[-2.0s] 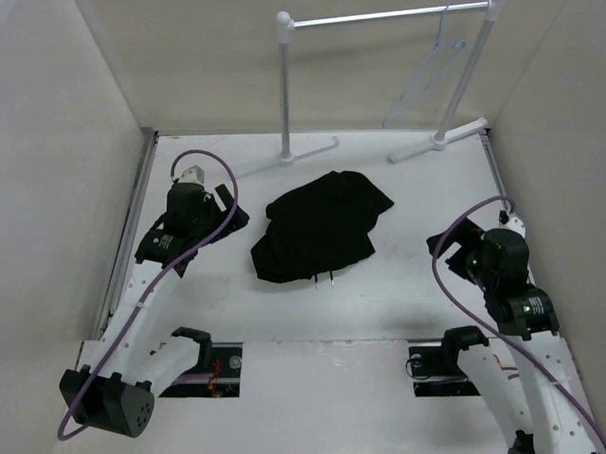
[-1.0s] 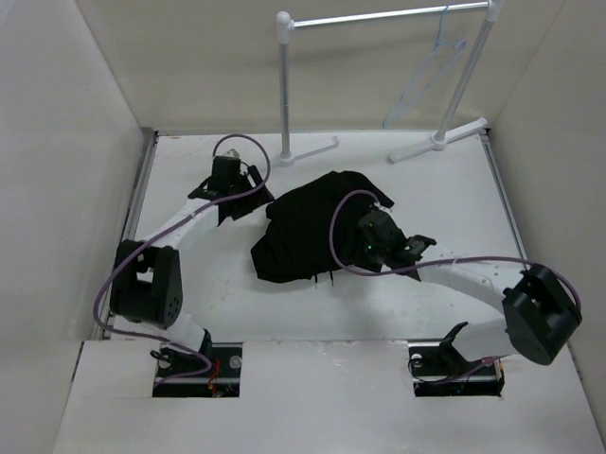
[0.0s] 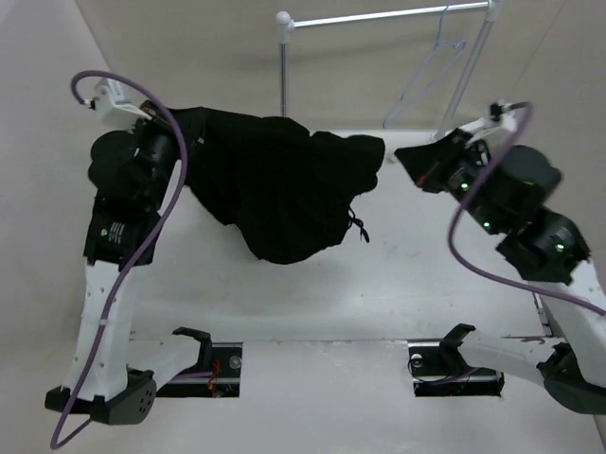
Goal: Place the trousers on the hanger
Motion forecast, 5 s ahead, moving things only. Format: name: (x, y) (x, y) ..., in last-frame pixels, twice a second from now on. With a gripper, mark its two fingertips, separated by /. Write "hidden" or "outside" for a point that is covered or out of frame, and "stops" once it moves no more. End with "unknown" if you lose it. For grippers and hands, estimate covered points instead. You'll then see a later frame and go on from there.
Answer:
black trousers: (278, 180) (210, 217) (200, 229) (194, 230) (208, 235) (278, 239) (316, 240) (315, 241) (307, 236) (313, 207) (322, 194)
robot's left gripper: (201, 108)/(203, 107) (224, 141)/(226, 140) (210, 157)/(212, 156) (190, 179)/(196, 174) (174, 231)/(190, 214) (193, 254)/(209, 238) (208, 275)/(219, 260) (226, 291)/(231, 286) (169, 195)/(170, 194) (159, 108)/(161, 105) (212, 194)/(223, 186)
robot's right gripper: (398, 148)/(398, 148) (375, 176)/(377, 176) (282, 256)/(298, 256) (247, 246)/(262, 248) (273, 257)/(273, 257) (406, 225)/(406, 225) (420, 214)/(420, 214) (412, 223)/(412, 223) (423, 233)/(423, 233) (436, 197)/(436, 197) (427, 182)/(434, 188)

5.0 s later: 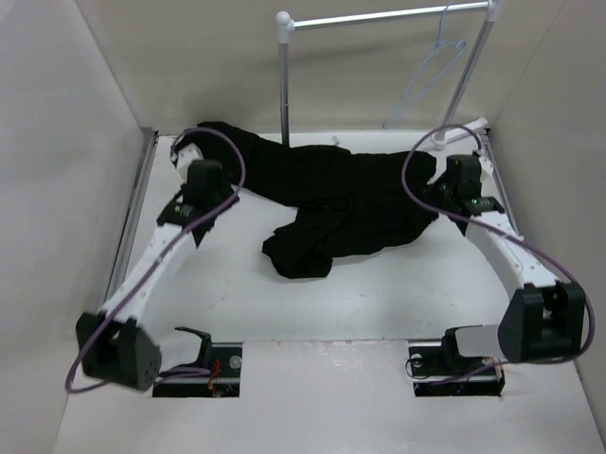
black trousers: (322, 194) (322, 194) (322, 194) (306, 199) (283, 210) (292, 219) (295, 219) (298, 217) (297, 218) (292, 220) (290, 221)
robot's left gripper: (218, 200)/(229, 193) (280, 280)/(300, 272) (301, 265)/(316, 259) (265, 243)/(267, 242) (195, 211)/(197, 208) (185, 269)/(198, 251) (192, 266)/(193, 265) (175, 202)/(177, 200) (193, 221)/(217, 211) (159, 264)/(164, 252) (211, 241)/(219, 234)
robot's right gripper: (428, 190)/(430, 193) (421, 235)/(434, 248) (417, 231)/(425, 240) (422, 223)/(422, 223) (433, 228)/(433, 228) (436, 245)/(436, 245) (423, 254)/(423, 254) (422, 259)/(422, 259) (418, 263)/(418, 263) (420, 263)/(420, 263) (440, 251)/(453, 266)

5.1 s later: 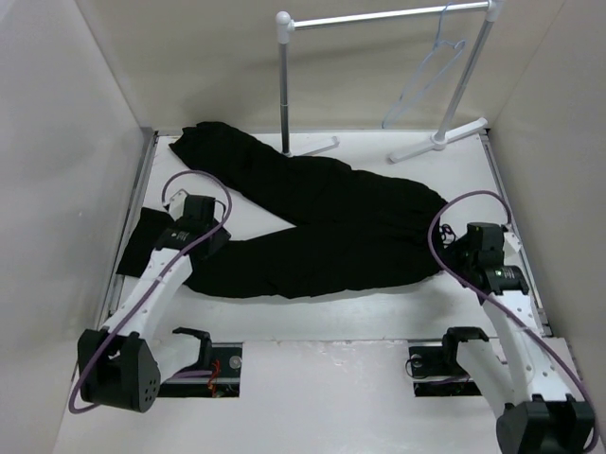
black trousers: (290, 221) (293, 223) (307, 231) (306, 233) (305, 233) (303, 234) (299, 234) (298, 235) (296, 241) stops
robot's left gripper: (216, 243)/(224, 237) (242, 267)/(249, 262) (219, 264)/(233, 254) (182, 252)/(188, 244) (180, 245)/(181, 244) (161, 250)/(162, 248) (151, 244)/(154, 240) (183, 222)/(191, 214) (196, 268)/(205, 258) (184, 174)/(186, 172) (190, 173)/(197, 165)
robot's right gripper: (442, 254)/(454, 268) (440, 268)/(440, 268) (475, 267)/(479, 279) (429, 251)/(431, 252) (371, 274)/(385, 279) (378, 290)/(389, 295) (370, 293)/(388, 300) (338, 283)/(339, 283) (337, 299)/(338, 299) (341, 260)/(341, 260) (349, 257)/(349, 257)

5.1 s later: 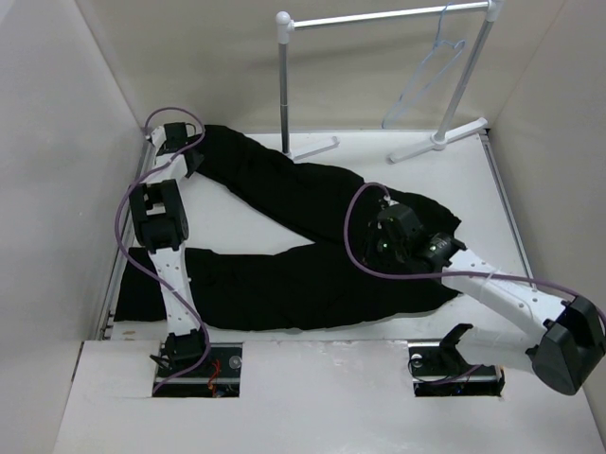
robot's left gripper: (193, 170)/(197, 165) (181, 195)/(182, 194) (150, 226)/(157, 212) (162, 207)/(170, 196) (170, 201)/(172, 199) (145, 210)/(149, 204) (147, 170)/(155, 158) (162, 172)/(171, 159) (176, 173)/(178, 171) (159, 152)/(160, 149) (161, 174)/(172, 155)
robot's right gripper: (352, 258)/(356, 259) (388, 224)/(403, 236) (407, 234)/(414, 241) (384, 239)/(390, 244) (367, 246)/(379, 252) (384, 245)/(394, 253) (396, 219)/(400, 222) (389, 215)/(399, 222) (376, 227)/(390, 235) (411, 219)/(425, 232) (429, 196)/(440, 208)

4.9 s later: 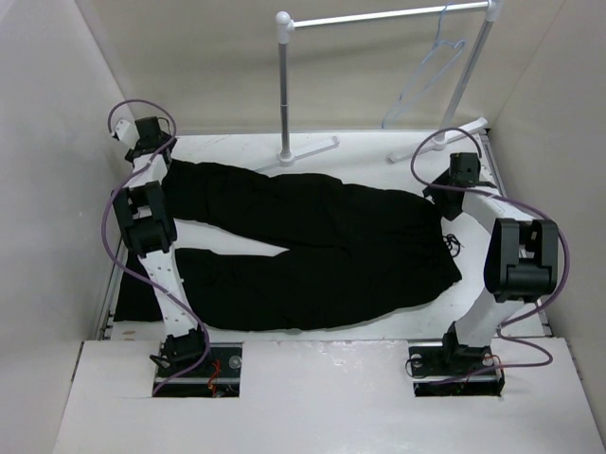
black trousers: (289, 252) (289, 252) (303, 241) (303, 241) (303, 241) (304, 240) (308, 238) (310, 237) (309, 235) (309, 219) (314, 201)
robot's left gripper: (156, 163)/(167, 145) (202, 191)/(214, 173) (191, 236)/(203, 219) (173, 302)/(179, 284) (169, 321)/(171, 308) (180, 328)/(181, 312) (174, 280)/(175, 278) (185, 271)/(186, 269) (184, 271)/(184, 269) (148, 231)/(149, 230) (167, 155)/(168, 154)
robot's right gripper: (428, 197)/(441, 211) (434, 207)/(434, 207) (470, 184)/(476, 197) (410, 190)/(411, 192) (386, 235)/(397, 244) (386, 242)/(400, 251) (426, 255)/(427, 256) (456, 270)/(462, 282) (449, 282)/(450, 283) (450, 256)/(450, 256) (449, 195)/(449, 195)

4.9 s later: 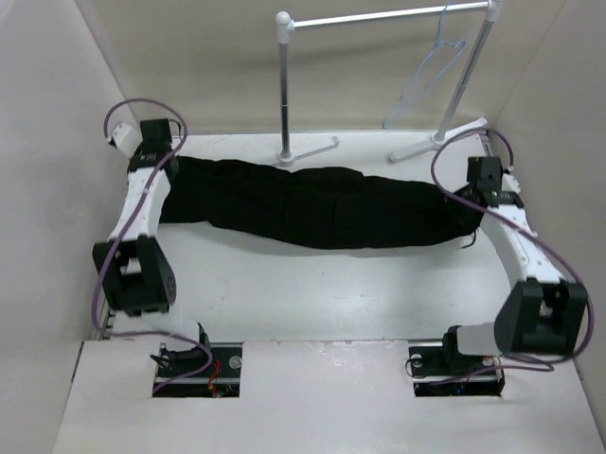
black trousers: (312, 203) (320, 187) (318, 189) (317, 189) (317, 189) (317, 189) (305, 206) (309, 234) (309, 235) (309, 232) (314, 232)
robot's left gripper: (163, 169)/(163, 168) (179, 144)/(187, 137) (171, 190)/(186, 172) (181, 214)/(191, 194) (186, 215)/(193, 193) (189, 196)/(190, 191) (170, 220)/(170, 219) (159, 255)/(167, 233) (217, 191)/(235, 173) (238, 208)/(256, 193) (241, 203)/(260, 190)
robot's right gripper: (451, 207)/(451, 207) (436, 167)/(443, 177) (447, 187)/(448, 188) (433, 220)/(443, 239) (438, 216)/(444, 230) (439, 222)/(439, 223) (449, 230)/(449, 230) (460, 244)/(466, 268) (464, 246)/(471, 275) (461, 243)/(464, 253) (490, 215)/(491, 217)

